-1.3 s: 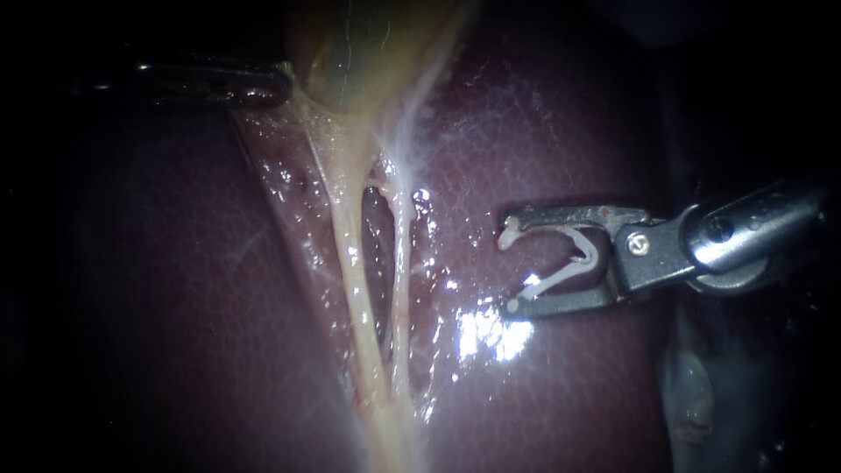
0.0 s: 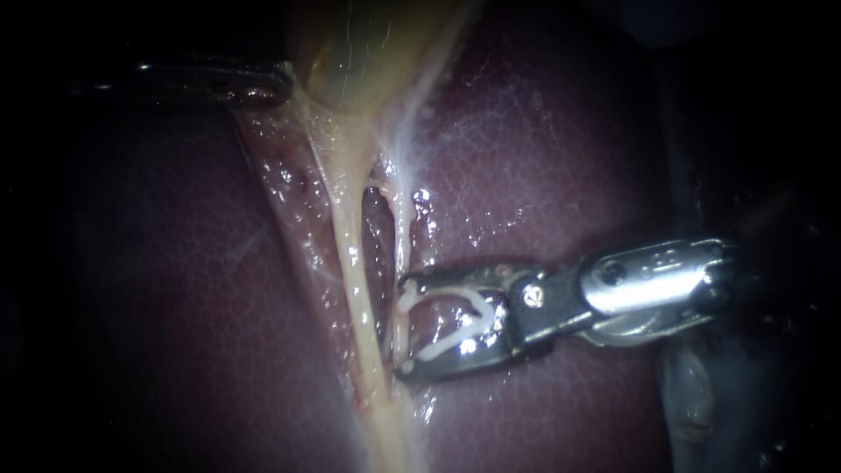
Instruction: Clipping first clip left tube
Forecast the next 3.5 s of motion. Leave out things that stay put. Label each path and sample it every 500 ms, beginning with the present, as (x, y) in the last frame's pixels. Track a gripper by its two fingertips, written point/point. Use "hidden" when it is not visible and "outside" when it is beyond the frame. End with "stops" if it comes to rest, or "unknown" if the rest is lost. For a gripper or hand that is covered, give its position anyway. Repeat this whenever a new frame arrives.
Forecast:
white surgical clip: (447, 322) (427, 333) (413, 339) (397, 350) (378, 365) (360, 379) (351, 381) (348, 376)
yellowish tube (cystic duct): (355, 286) (355, 286) (355, 286) (353, 289) (350, 297) stops
right gripper: (401, 282)/(399, 376) (387, 299)/(383, 383) (378, 308)/(371, 384) (361, 320)/(357, 396) (338, 338)/(339, 411) (315, 356)/(321, 426) (303, 366)/(308, 421) (298, 371)/(298, 402)

